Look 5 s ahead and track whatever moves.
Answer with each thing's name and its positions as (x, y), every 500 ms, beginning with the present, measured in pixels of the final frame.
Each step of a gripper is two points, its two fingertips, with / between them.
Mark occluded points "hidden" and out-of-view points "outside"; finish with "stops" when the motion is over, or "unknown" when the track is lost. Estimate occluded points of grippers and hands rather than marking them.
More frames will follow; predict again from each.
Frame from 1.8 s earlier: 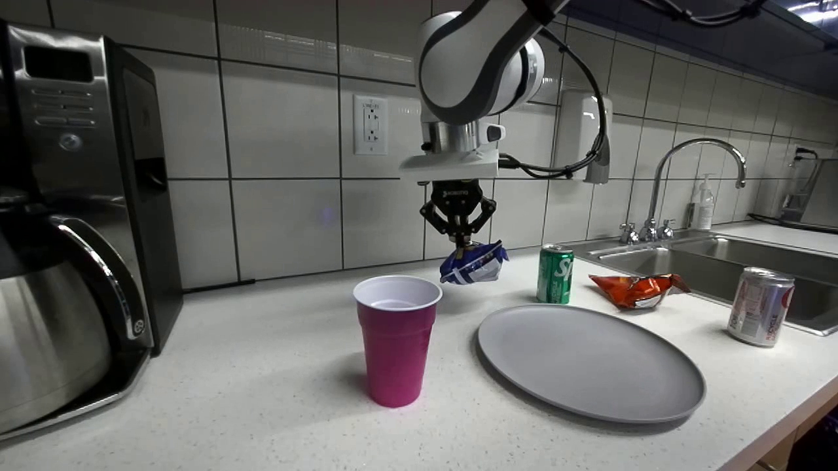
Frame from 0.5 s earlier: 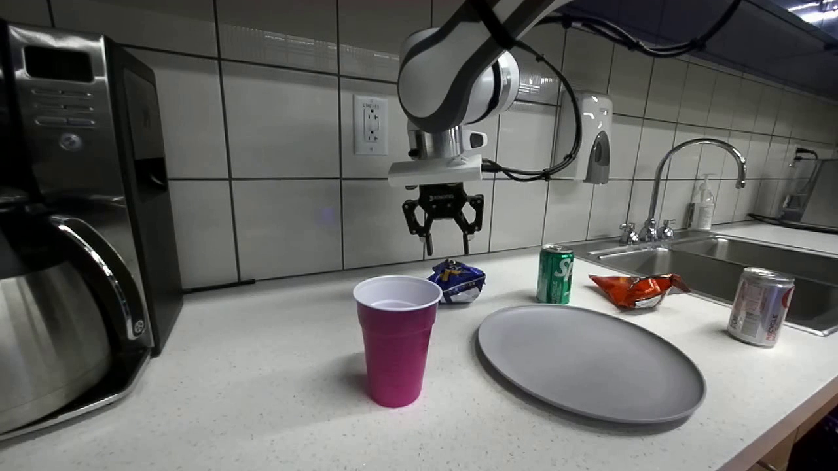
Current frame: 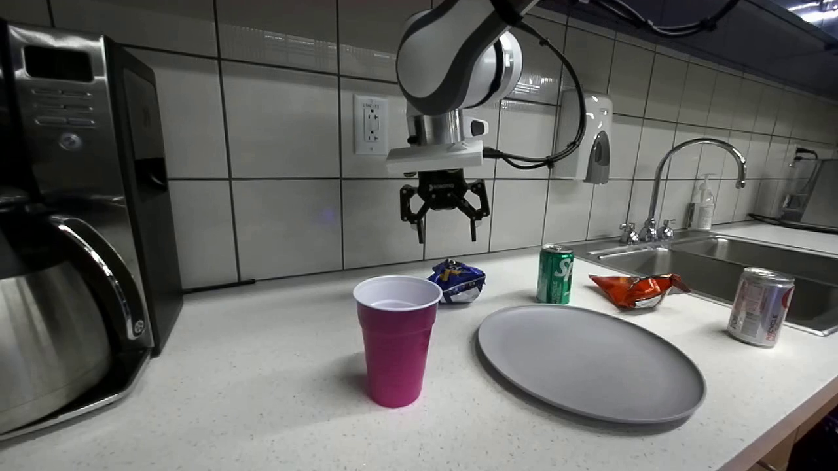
gripper: (472, 239)/(424, 243) (492, 227)/(442, 231) (533, 223)/(481, 229) (575, 229)/(520, 235) (591, 235)/(537, 240) (592, 239)/(538, 243) (590, 244)/(536, 248) (589, 249)/(536, 254) (583, 252)/(532, 257) (566, 257)/(517, 256) (560, 261)/(518, 259)

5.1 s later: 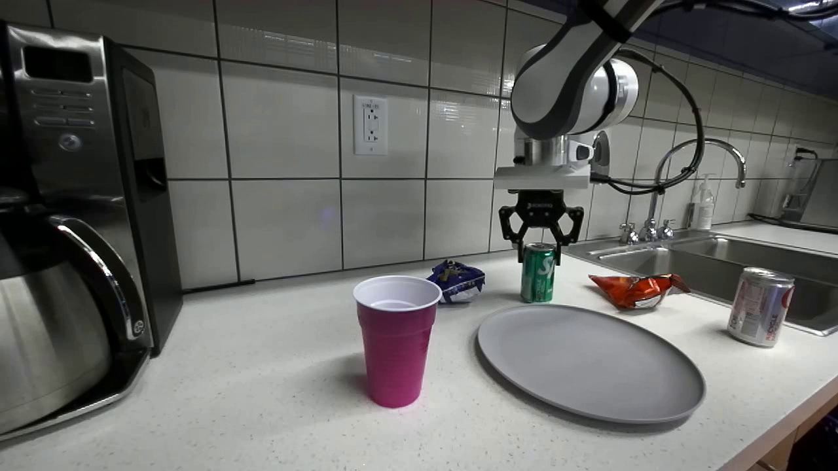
green Sprite can: (538, 273) (536, 273) (531, 267) (521, 265) (506, 273) (492, 281) (486, 285) (489, 288) (498, 294) (508, 301) (513, 304)
gripper: (557, 264)/(522, 262) (556, 264)/(523, 262) (550, 258)/(516, 256) (541, 254)/(506, 253) (525, 261)/(489, 259) (511, 271)/(473, 269) (505, 273)/(467, 270) (510, 276)/(471, 271) (520, 283)/(479, 278) (533, 291)/(491, 285) (542, 296)/(499, 290)

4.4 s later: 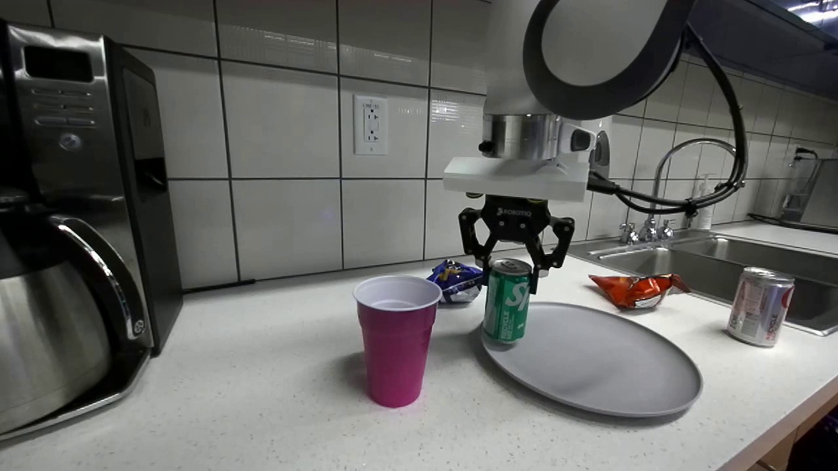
green Sprite can: (507, 301) (512, 304) (517, 306) (523, 309) stops
gripper: (531, 290)/(488, 284) (541, 296)/(498, 289) (543, 296)/(500, 289) (547, 298)/(504, 290) (555, 296)/(500, 287) (561, 287)/(497, 276) (556, 264)/(494, 251) (570, 244)/(510, 231) (595, 245)/(533, 232) (626, 260)/(561, 248) (627, 263)/(561, 251)

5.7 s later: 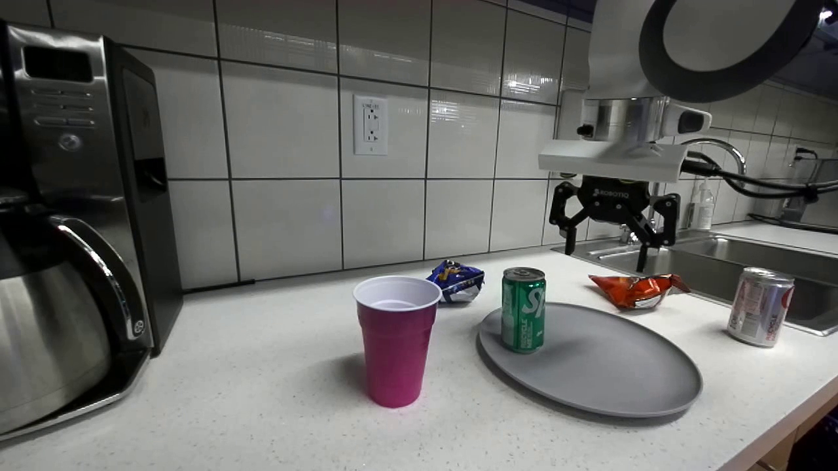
gripper: (637, 268)/(571, 254) (659, 255)/(594, 241) (688, 239)/(621, 227) (710, 239)/(642, 229) (740, 233)/(670, 226) (777, 248)/(701, 243) (821, 264)/(738, 261) outside/(751, 271) (833, 285)/(747, 279) (828, 292)/(743, 286) (828, 293)/(744, 285)

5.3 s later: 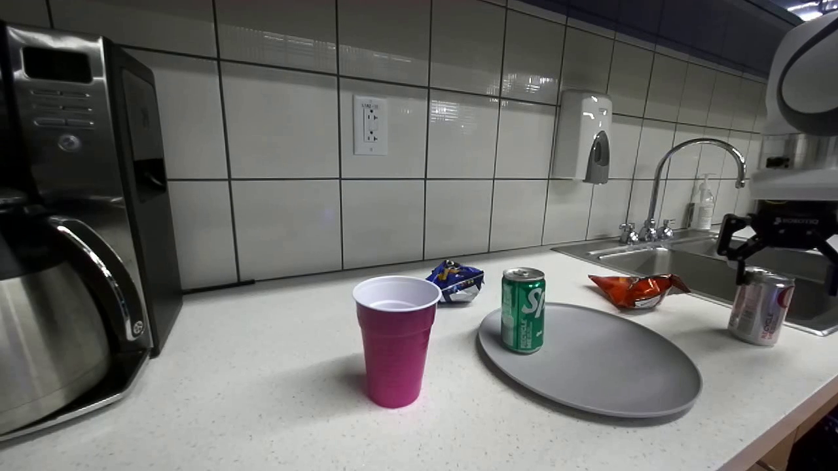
silver Diet Coke can: (761, 306) (761, 306) (767, 307) (752, 298) (723, 283) (685, 266) (650, 262) (623, 264) (610, 275) (603, 291) (599, 300)
gripper: (826, 292)/(742, 285) (819, 291)/(738, 284) (800, 294)/(746, 288) (786, 286)/(734, 281) (754, 268)/(705, 264) (714, 252)/(667, 248) (678, 249)/(633, 244) (648, 249)/(604, 244) (636, 262)/(591, 257) (629, 277)/(585, 273) (626, 284)/(581, 279)

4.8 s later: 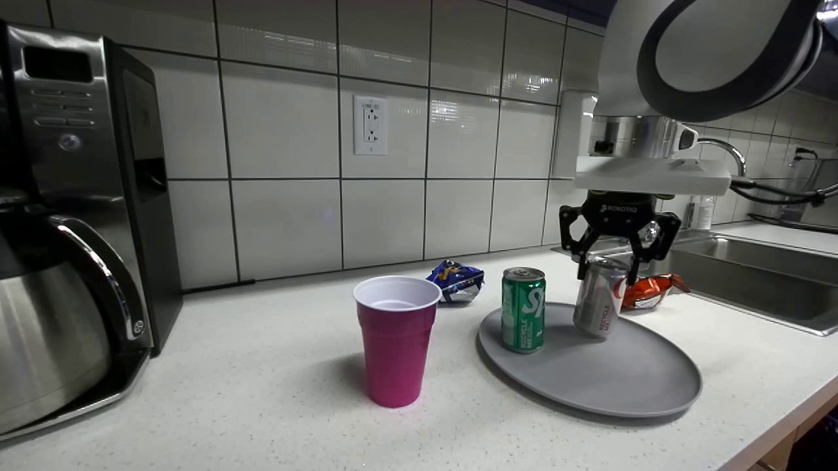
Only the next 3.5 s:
gripper: (626, 282)/(582, 278) (629, 279)/(574, 274) (627, 265)/(563, 259) (622, 248)/(559, 241) (615, 224)/(551, 218) (606, 211)/(540, 206) stops

